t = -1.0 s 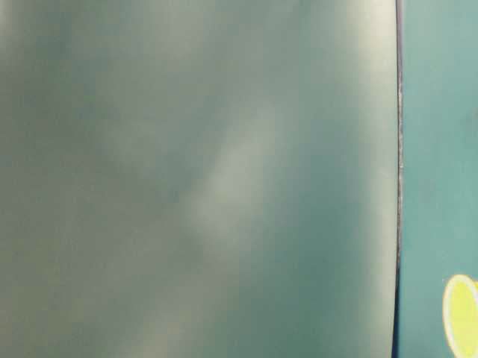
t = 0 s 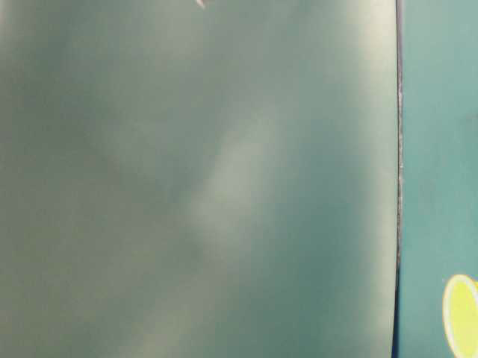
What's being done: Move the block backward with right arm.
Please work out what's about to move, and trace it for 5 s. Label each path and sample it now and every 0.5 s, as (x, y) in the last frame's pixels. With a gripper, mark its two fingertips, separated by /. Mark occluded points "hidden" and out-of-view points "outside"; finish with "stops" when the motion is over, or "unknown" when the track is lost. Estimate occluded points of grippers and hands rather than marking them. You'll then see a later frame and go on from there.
orange block: hidden hidden hidden hidden hidden hidden (456, 72) (429, 79) (382, 90) (335, 101) (317, 109)
black gripper: (204, 7)/(199, 3) (310, 63)/(292, 59) (446, 89)/(426, 93) outside outside outside (474, 79)/(462, 81) (444, 86)/(433, 87) (392, 98)/(385, 98) (341, 110)/(336, 109) (323, 119)/(319, 117)

